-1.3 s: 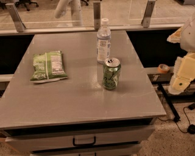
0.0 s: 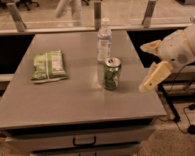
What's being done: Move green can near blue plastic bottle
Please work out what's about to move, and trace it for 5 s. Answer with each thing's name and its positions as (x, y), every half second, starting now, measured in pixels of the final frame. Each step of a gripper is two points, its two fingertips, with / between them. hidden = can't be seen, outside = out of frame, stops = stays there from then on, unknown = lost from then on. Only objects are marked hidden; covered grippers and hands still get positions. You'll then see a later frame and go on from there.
green soda can: (112, 74) (112, 74) (112, 74) (111, 74) (111, 74) (117, 70) (122, 64) (127, 58) (126, 52) (121, 53) (120, 55)
robot gripper: (141, 48)/(141, 89) (130, 51)/(131, 89) (120, 54)/(121, 90) (111, 58)/(111, 88) (107, 62)/(103, 79) (113, 59)/(110, 72) (118, 55)/(115, 65) (123, 49)/(119, 57) (122, 44)/(119, 51) (118, 44)/(113, 52) (116, 43)/(109, 55)

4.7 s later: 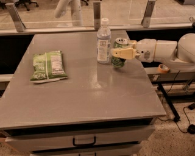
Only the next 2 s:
green soda can: (120, 53) (120, 56) stops
robot gripper: (116, 44)/(112, 52) (116, 43)/(108, 56) (122, 41)/(108, 61) (127, 45)/(113, 65) (139, 51)/(124, 72)

